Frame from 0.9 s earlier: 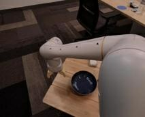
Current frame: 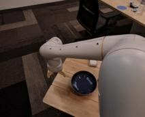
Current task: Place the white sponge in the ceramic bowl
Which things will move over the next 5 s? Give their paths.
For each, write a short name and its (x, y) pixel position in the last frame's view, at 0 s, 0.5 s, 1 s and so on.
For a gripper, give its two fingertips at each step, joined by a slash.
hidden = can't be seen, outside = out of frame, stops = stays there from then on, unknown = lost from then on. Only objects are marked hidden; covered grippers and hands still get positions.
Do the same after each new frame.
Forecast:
robot's right gripper: (50, 77)/(65, 75) (50, 77)/(65, 75) (50, 77)/(65, 75) (50, 77)/(65, 75) (50, 76)/(65, 75) (50, 76)/(65, 75) (55, 69)/(69, 67) (68, 59)/(80, 56) (68, 60)/(81, 56) (79, 59)/(92, 57) (83, 57)/(95, 56)

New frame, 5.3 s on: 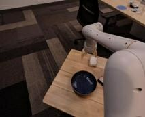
white sponge: (93, 62) (93, 62) (93, 62) (93, 62) (93, 62) (93, 62) (91, 61) (89, 60) (87, 60) (85, 62) (86, 72)
robot's right gripper: (83, 57)/(95, 56) (85, 58)/(97, 57) (87, 58)/(98, 58) (87, 59)/(98, 60) (88, 61)/(98, 62) (88, 62)/(97, 63) (92, 60)/(92, 60) (88, 61)/(88, 60) (87, 61)/(88, 60) (84, 64)/(85, 64) (86, 72)/(87, 72)

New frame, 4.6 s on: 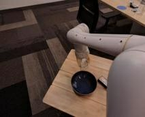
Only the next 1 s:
white sponge: (84, 63) (86, 74) (86, 75)
robot's right gripper: (84, 65)/(85, 65) (86, 73)/(87, 73) (78, 75)/(93, 71)

